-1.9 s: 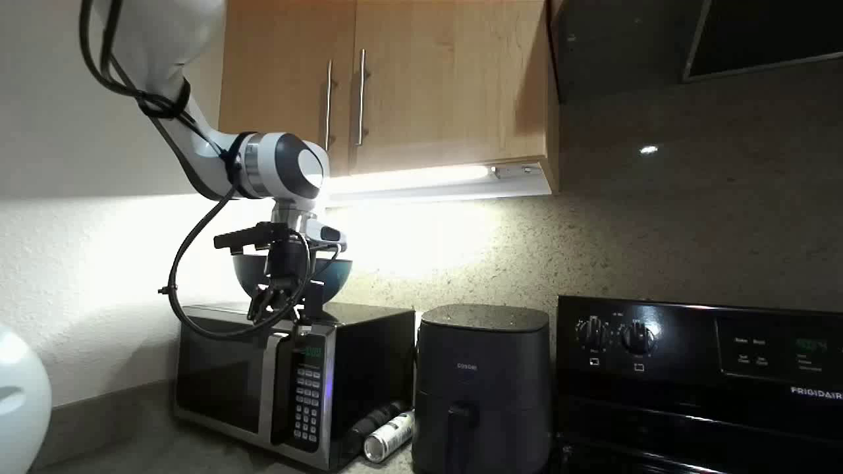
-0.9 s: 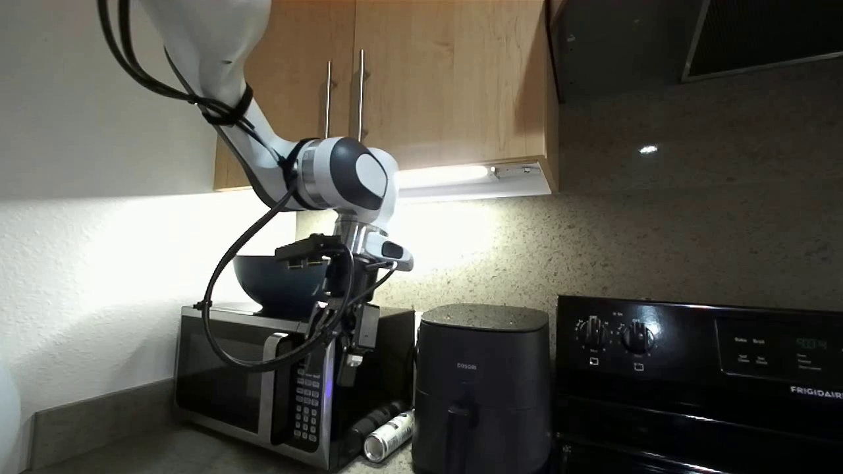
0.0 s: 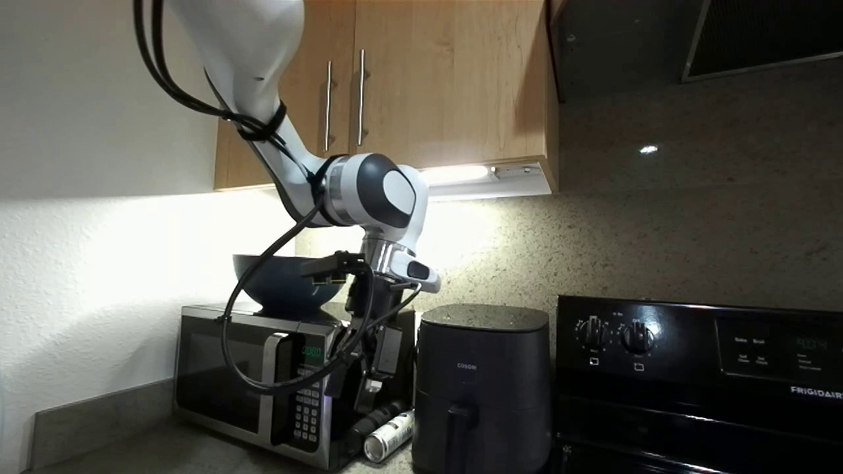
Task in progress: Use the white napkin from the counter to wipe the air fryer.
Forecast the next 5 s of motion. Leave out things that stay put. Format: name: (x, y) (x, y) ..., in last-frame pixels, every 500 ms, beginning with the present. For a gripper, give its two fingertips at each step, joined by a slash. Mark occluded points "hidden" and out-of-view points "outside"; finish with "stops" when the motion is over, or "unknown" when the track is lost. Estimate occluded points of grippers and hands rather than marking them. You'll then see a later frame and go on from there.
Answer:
white napkin: hidden hidden hidden hidden hidden hidden hidden hidden (429, 450) (422, 443) (427, 377)
gripper: (361, 411)/(333, 397) (412, 461)/(386, 438) (410, 467)/(384, 443) outside outside outside outside outside (442, 457)/(442, 456) (434, 426)/(434, 426) (431, 361)/(431, 360)

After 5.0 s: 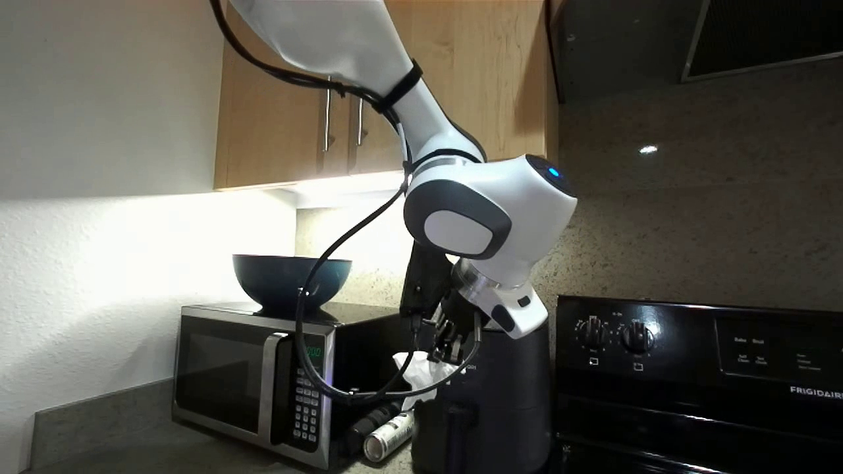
white napkin: (427, 377) (440, 352) (456, 378) (474, 373) (495, 325) (510, 375) (512, 392) (522, 412) (512, 372) (477, 328) (477, 346)
gripper: (431, 361)/(431, 360) (447, 333)/(447, 333) (463, 381)/(463, 380) (484, 363)/(484, 362) (508, 305)/(509, 305) (516, 359)/(516, 358) (521, 374)/(521, 374) (531, 395)/(531, 394) (528, 363)/(528, 362) (489, 309)/(489, 309) (487, 330)/(487, 329)

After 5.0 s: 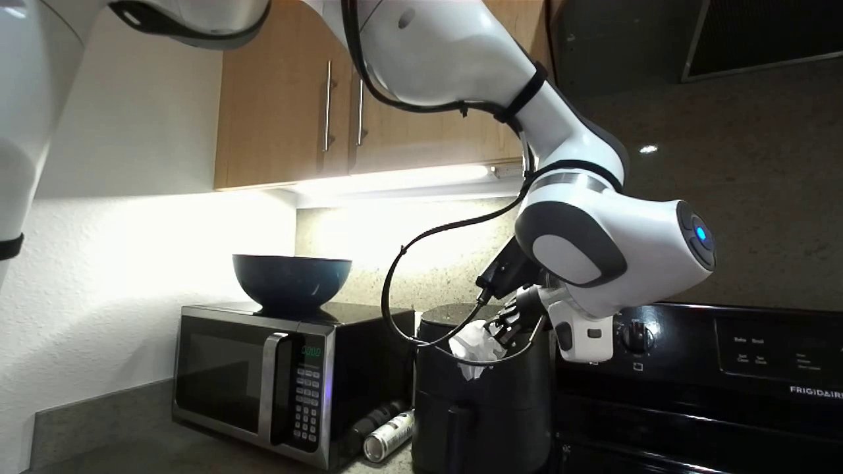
white napkin: (477, 346) (477, 348) (491, 378) (503, 386) (505, 350) (504, 347) (504, 408) (503, 419) (497, 381) (486, 353) (472, 367)
gripper: (487, 330)/(487, 329) (488, 330)/(488, 329) (510, 381)/(510, 381) (510, 376)/(511, 376) (522, 327)/(522, 326) (517, 318)/(517, 317) (512, 404)/(512, 404) (512, 400)/(512, 400) (520, 325)/(520, 325) (495, 340)/(495, 340) (478, 351)/(478, 350)

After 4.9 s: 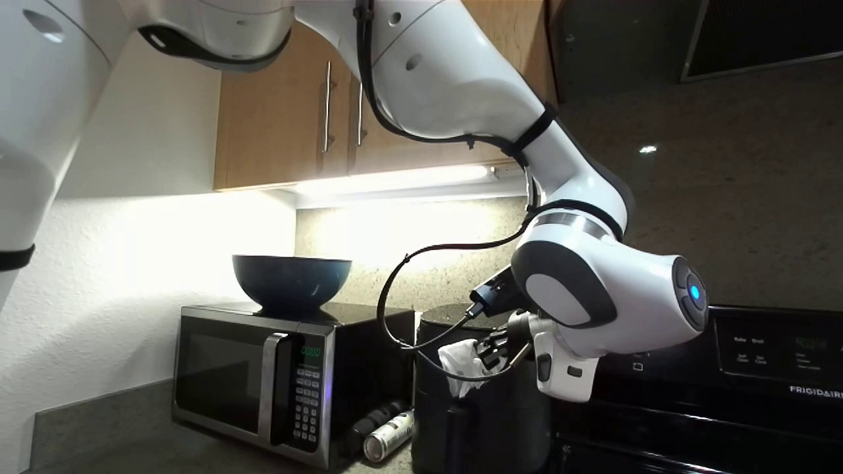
white napkin: (468, 365) (482, 373) (515, 382) (539, 386) (526, 363) (504, 341) (490, 383) (485, 400) (477, 365) (472, 344) (476, 374)
gripper: (477, 349)/(477, 349) (494, 358)/(494, 358) (550, 350)/(551, 350) (545, 371)/(545, 370) (531, 337)/(532, 336) (510, 322)/(510, 322) (490, 374)/(490, 374) (490, 383)/(491, 383) (489, 359)/(489, 358) (476, 303)/(476, 303) (494, 370)/(494, 370)

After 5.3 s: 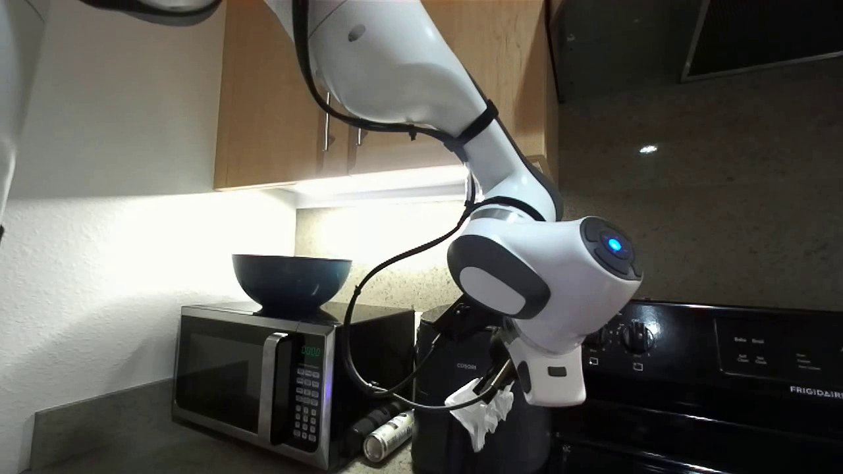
white napkin: (479, 409) (456, 406) (450, 401) (442, 387) (448, 357) (456, 382) (479, 411) (470, 396) (453, 352) (450, 356) (467, 438)
gripper: (483, 388)/(483, 388) (453, 385)/(453, 384) (450, 379)/(450, 378) (452, 367)/(452, 366) (454, 328)/(454, 328) (468, 369)/(468, 368) (483, 419)/(483, 418) (480, 410)/(480, 410) (447, 337)/(447, 337) (462, 334)/(462, 333) (480, 414)/(480, 414)

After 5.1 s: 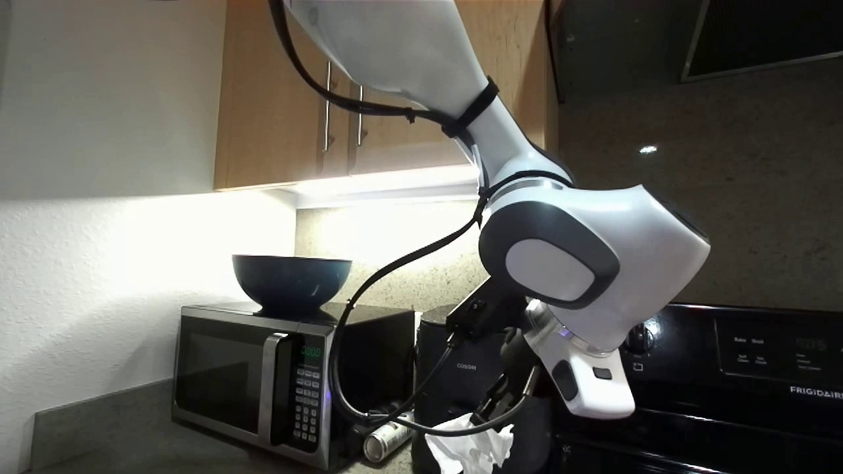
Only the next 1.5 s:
gripper: (476, 423)/(476, 423) (467, 449)/(467, 449) outside outside

